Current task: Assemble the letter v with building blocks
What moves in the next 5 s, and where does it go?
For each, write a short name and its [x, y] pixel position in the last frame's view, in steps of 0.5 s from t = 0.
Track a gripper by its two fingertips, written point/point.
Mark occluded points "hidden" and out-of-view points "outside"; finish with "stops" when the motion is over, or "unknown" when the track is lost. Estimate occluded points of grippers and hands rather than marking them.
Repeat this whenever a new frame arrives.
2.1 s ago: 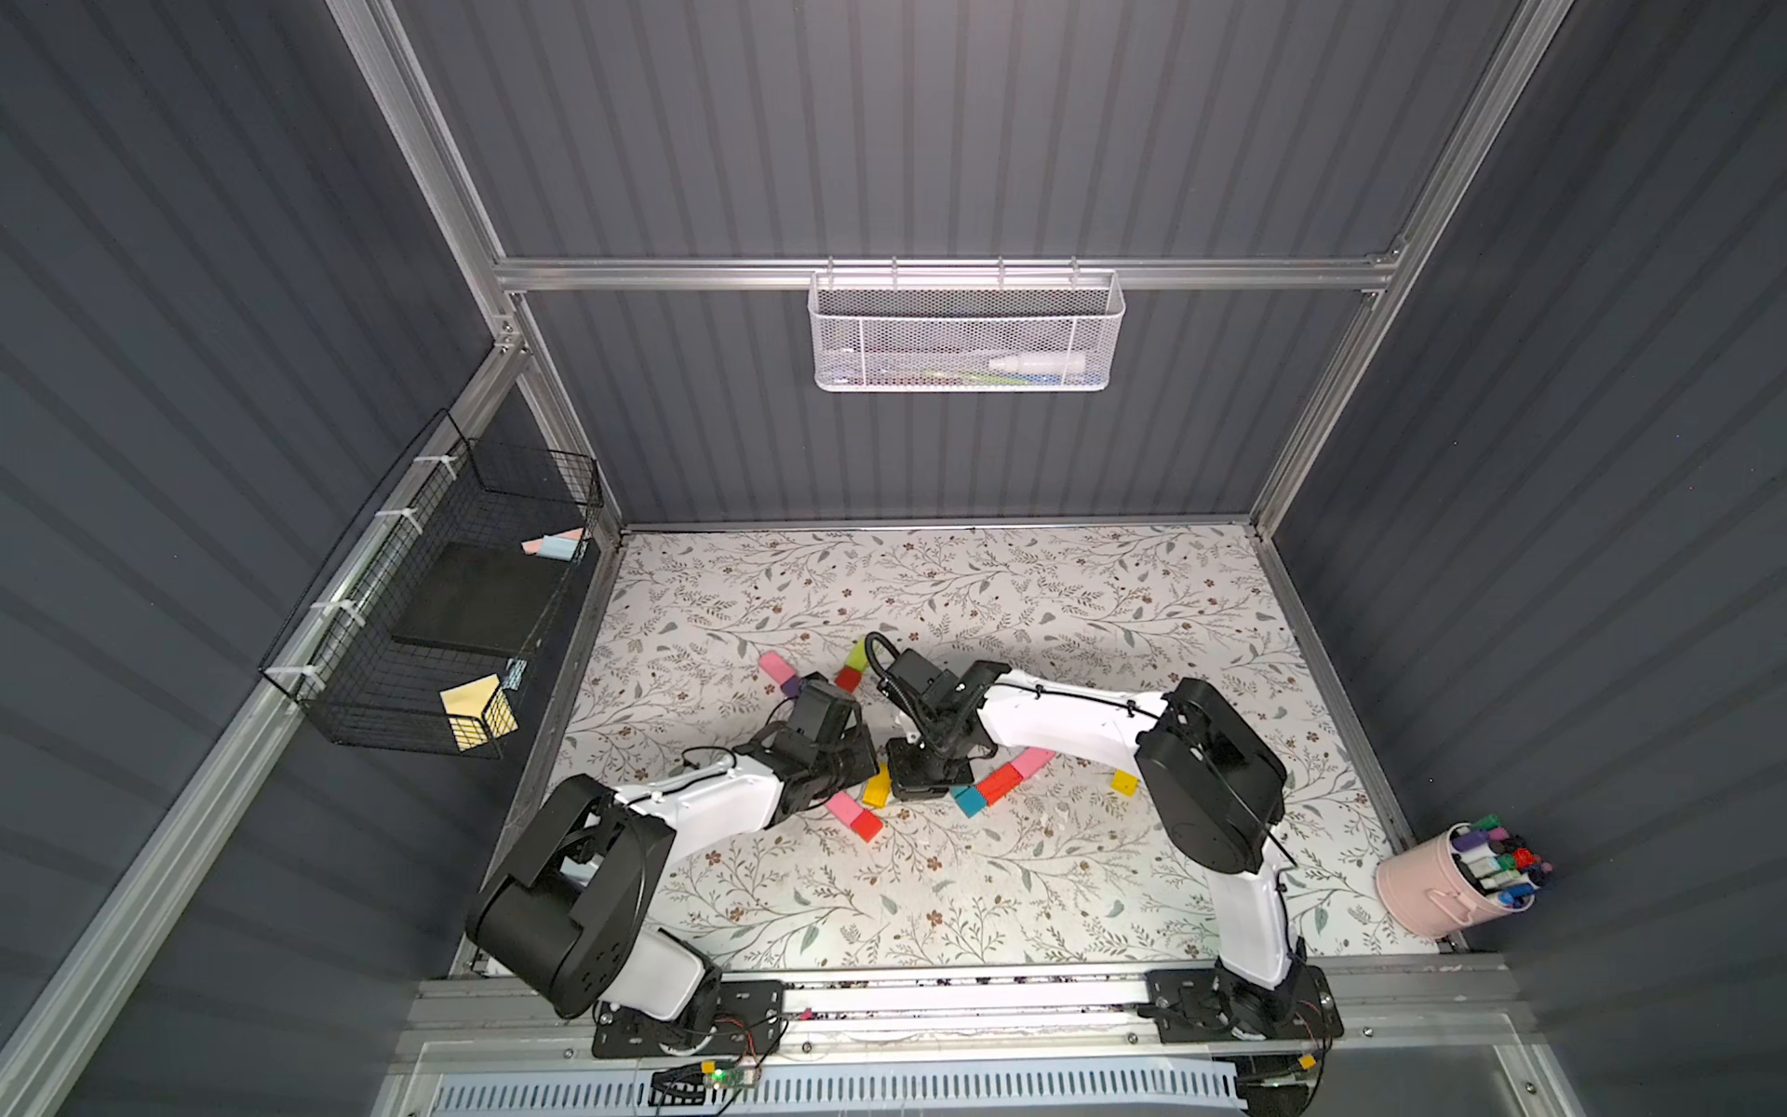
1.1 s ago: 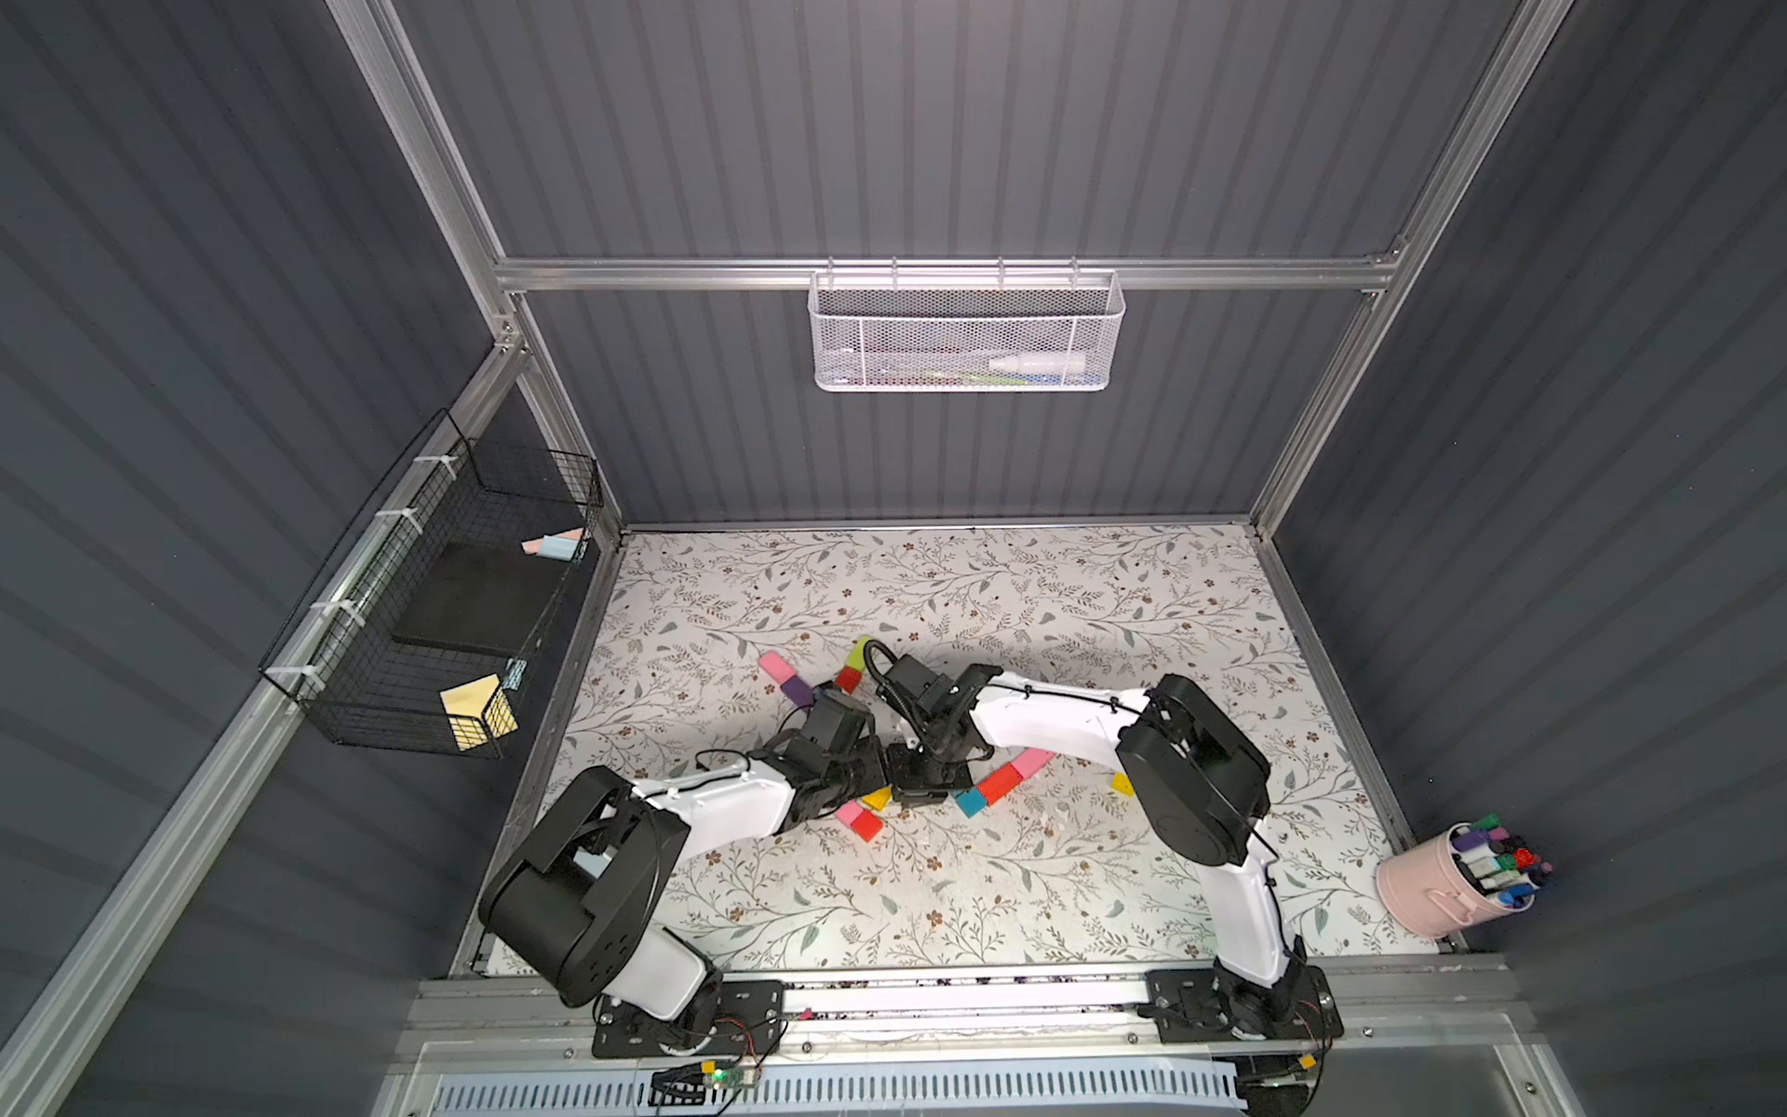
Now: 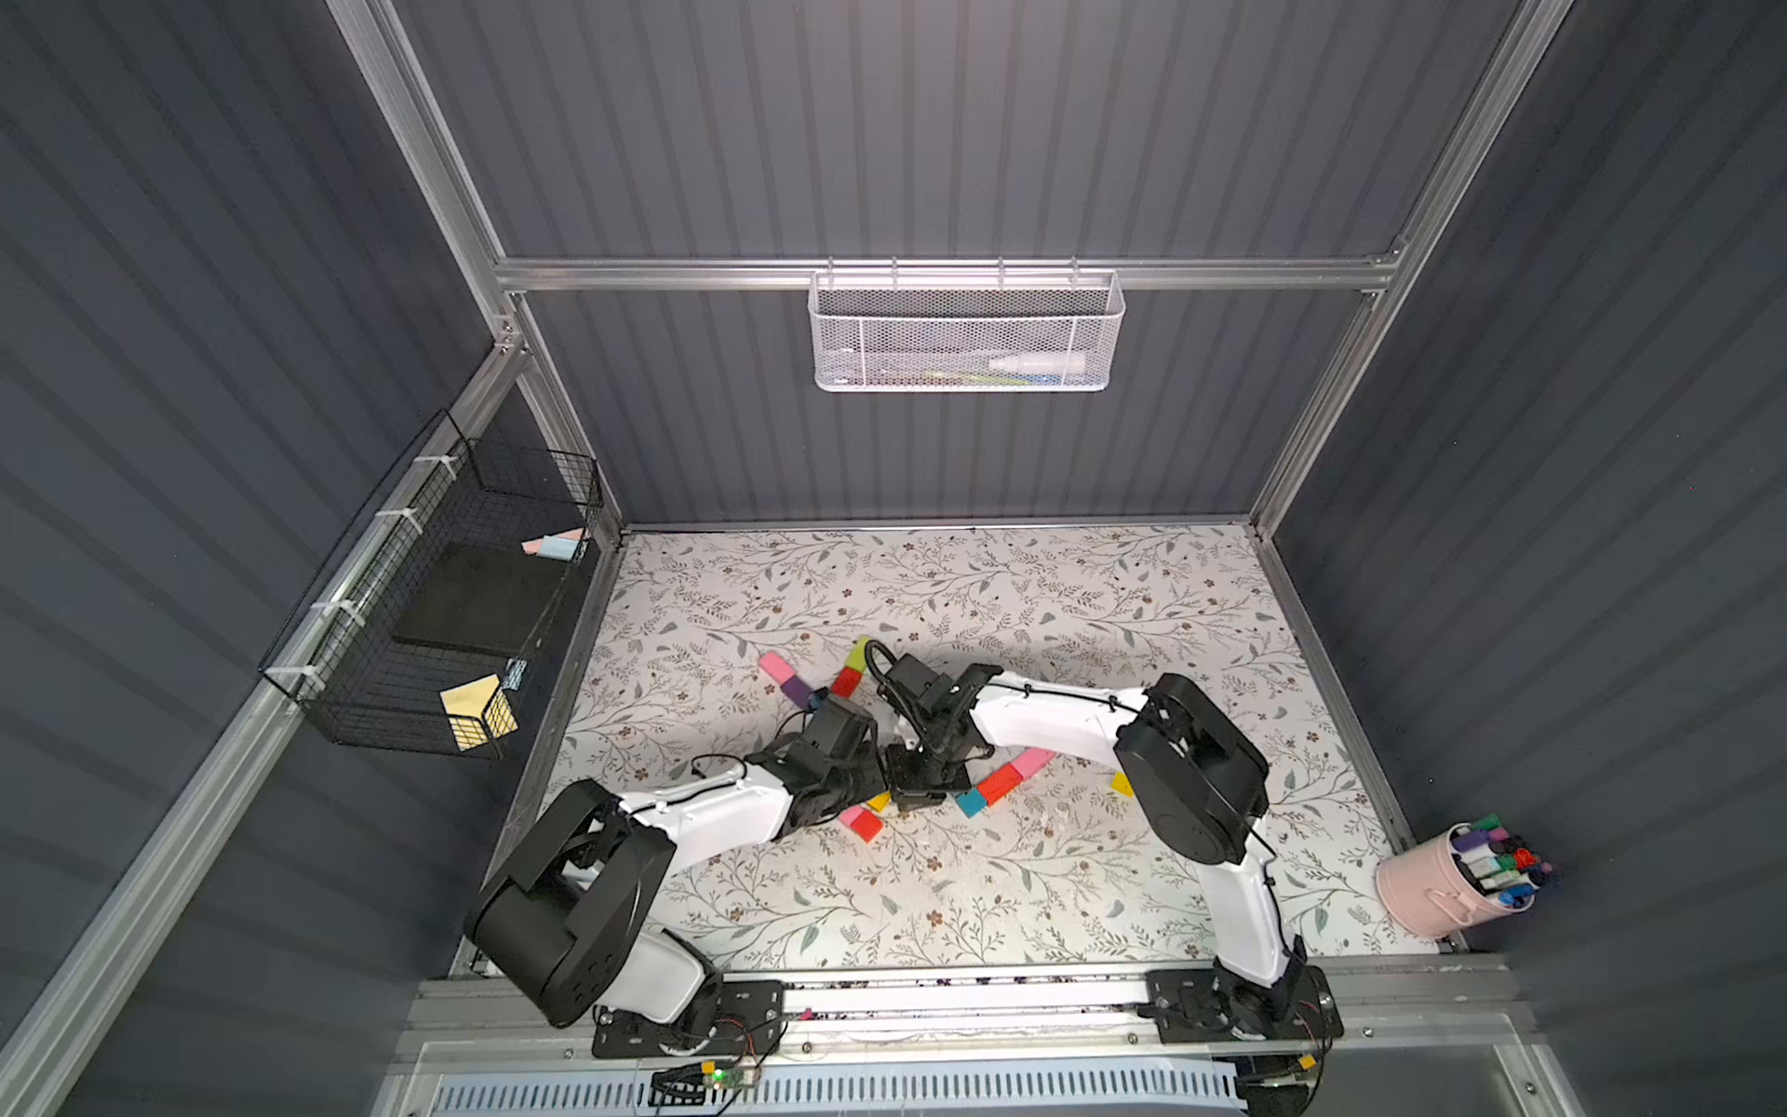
robot's left gripper: [873, 775]/[874, 775] [875, 780]/[876, 780] [875, 782]/[876, 781] [870, 724]/[871, 723] [890, 740]/[892, 740] [904, 756]/[905, 756] [906, 760]/[907, 759] [904, 764]/[906, 764] stops
robot's right gripper: [899, 809]/[901, 809] [900, 808]/[901, 808] [902, 808]/[903, 808] [912, 769]/[913, 769] [997, 702]/[999, 702] [1001, 711]/[1003, 711] stops

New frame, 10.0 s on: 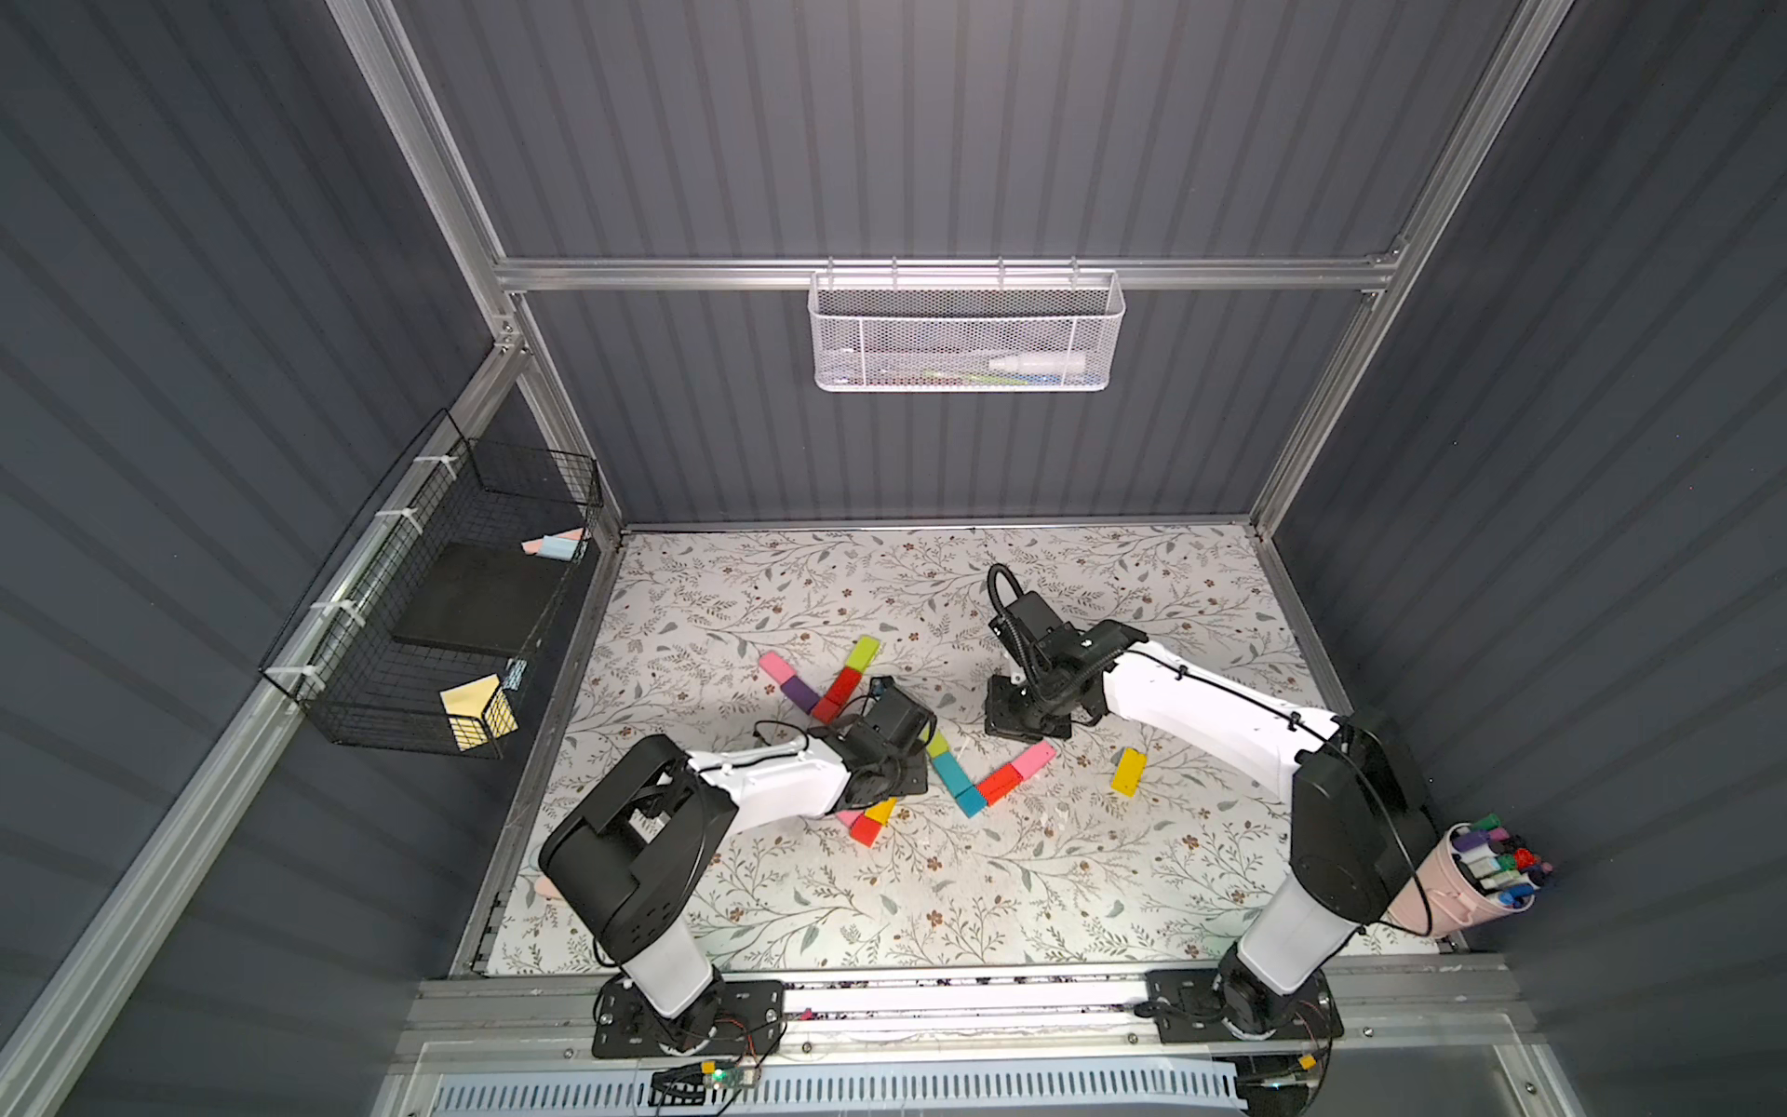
robot's left gripper: [906, 770]/[907, 770] [828, 608]/[829, 608] [782, 565]/[785, 564] [782, 569]/[784, 568] [772, 568]/[775, 566] [769, 571]/[772, 569] [770, 579]/[772, 578] [770, 584]/[772, 583] [770, 587]/[772, 586] [770, 587]/[772, 586] [736, 555]/[782, 541]
robot's right gripper: [996, 730]/[998, 731] [977, 778]/[979, 778] [886, 869]/[888, 869] [882, 867]/[883, 866] [879, 869]/[881, 868] [874, 864]/[875, 863] [874, 862]/[875, 861] [872, 861]/[873, 860] [871, 858]/[872, 857] [869, 856]/[871, 856] [902, 749]/[948, 726]

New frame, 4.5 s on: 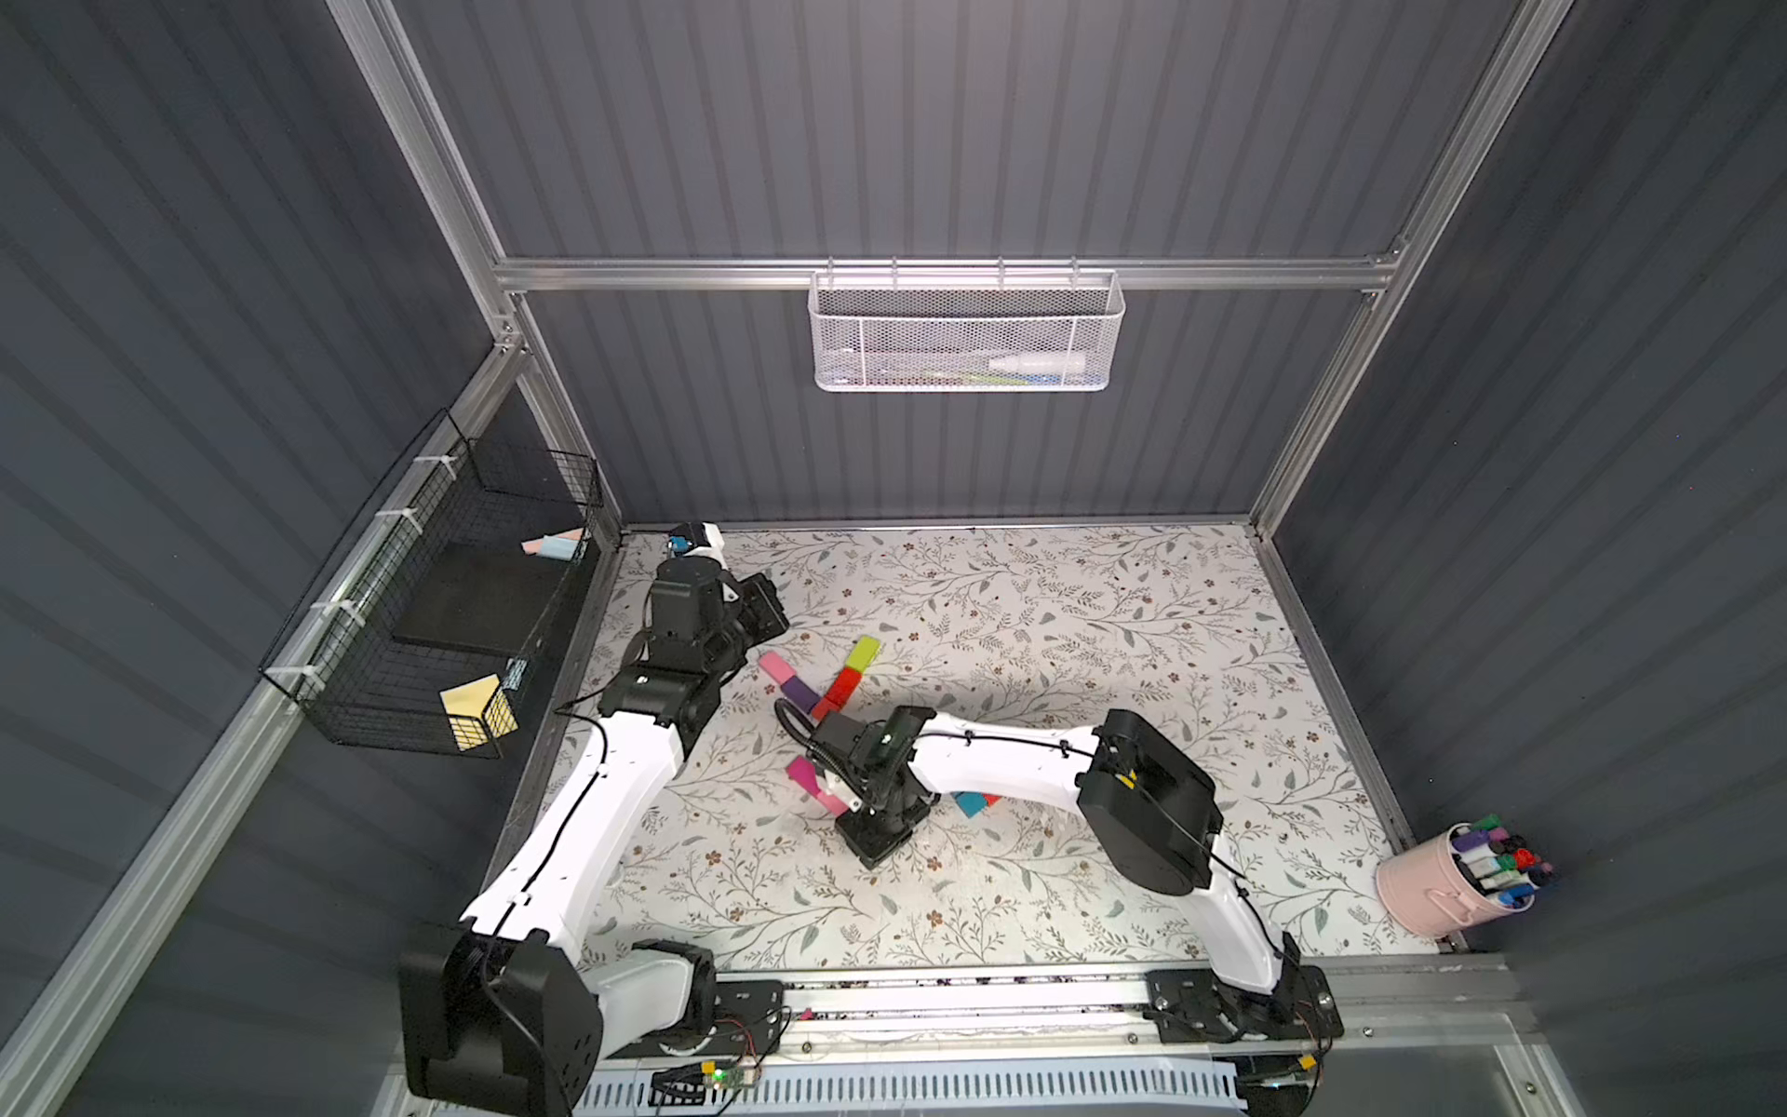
robot's left gripper: [770, 587]/[772, 586] [736, 555]/[782, 541] [982, 597]/[1039, 614] [1116, 692]/[1178, 723] [1118, 735]/[1176, 770] [1100, 750]/[1150, 784] [1119, 763]/[1136, 776] [1028, 628]/[1048, 635] [901, 663]/[921, 666] [893, 719]/[913, 721] [885, 734]/[905, 734]
robot's right gripper: [869, 856]/[871, 856] [902, 749]/[948, 726] [1126, 666]/[1194, 687] [1269, 639]/[1339, 686] [1238, 660]/[1300, 706] [1229, 667]/[1289, 712] [1229, 666]/[1288, 711] [1198, 676]/[1256, 725] [1124, 678]/[1183, 717] stops

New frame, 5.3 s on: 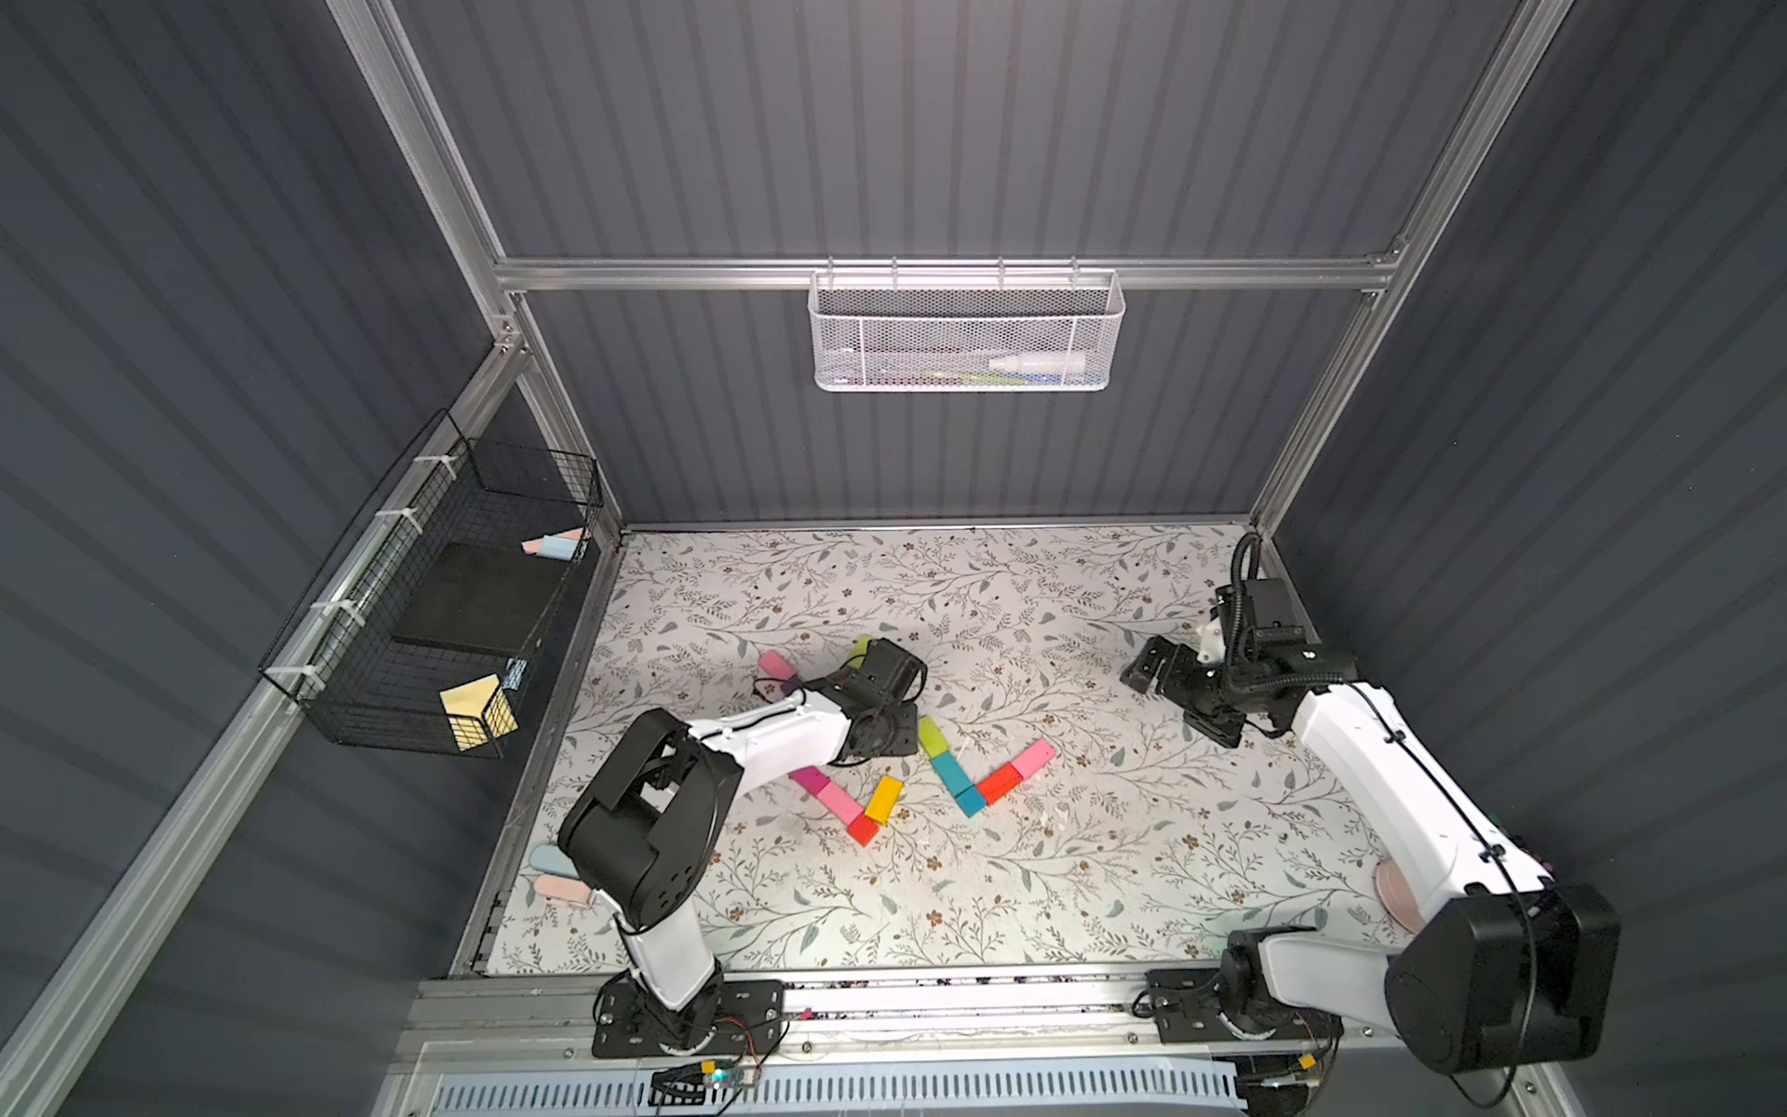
robot's left gripper: [884, 735]/[904, 735] [886, 744]/[905, 745] [897, 746]/[916, 747] [891, 746]/[910, 747] [889, 750]/[908, 753] [892, 756]/[912, 760] [892, 757]/[912, 760] [893, 761]/[913, 765] [893, 763]/[913, 766] [867, 763]/[917, 769] [806, 584]/[860, 563]
robot's right gripper: [1123, 677]/[1183, 716] [1123, 682]/[1183, 720] [1125, 682]/[1184, 720] [1127, 686]/[1187, 724] [1126, 685]/[1186, 724] [1125, 684]/[1184, 722] [1126, 688]/[1185, 725] [1130, 690]/[1191, 728] [1133, 693]/[1193, 730] [1128, 696]/[1188, 732] [1025, 704]/[1085, 717]

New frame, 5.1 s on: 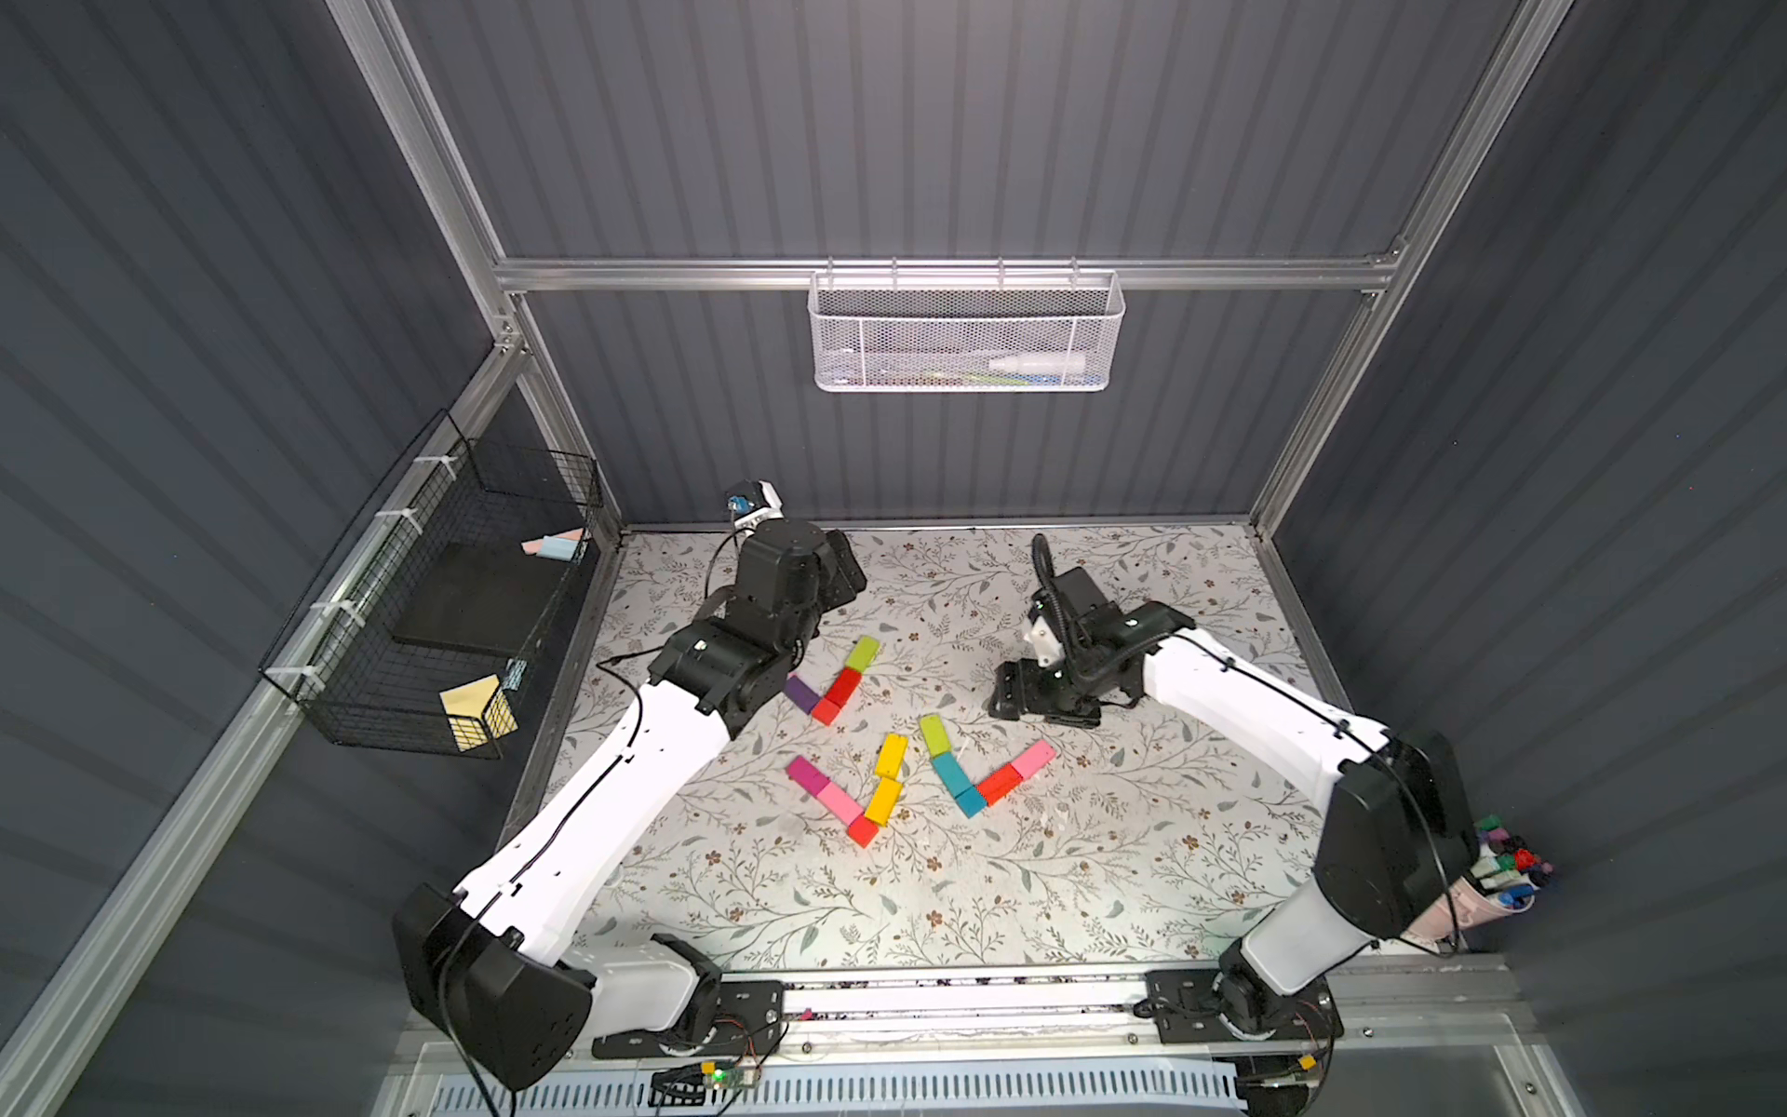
robot's left gripper: [793, 564]/[847, 540] [725, 536]/[774, 511] [735, 532]/[784, 512] [721, 522]/[773, 505] [725, 532]/[776, 516] stops
robot's right gripper: [990, 712]/[1042, 717] [896, 728]/[933, 723] [855, 734]/[894, 740] [879, 748]/[911, 757] [878, 748]/[909, 757] [878, 755]/[903, 763] [884, 757]/[905, 764] [888, 759]/[908, 766] [888, 761]/[908, 768] [883, 760]/[911, 770] [860, 745]/[899, 750]

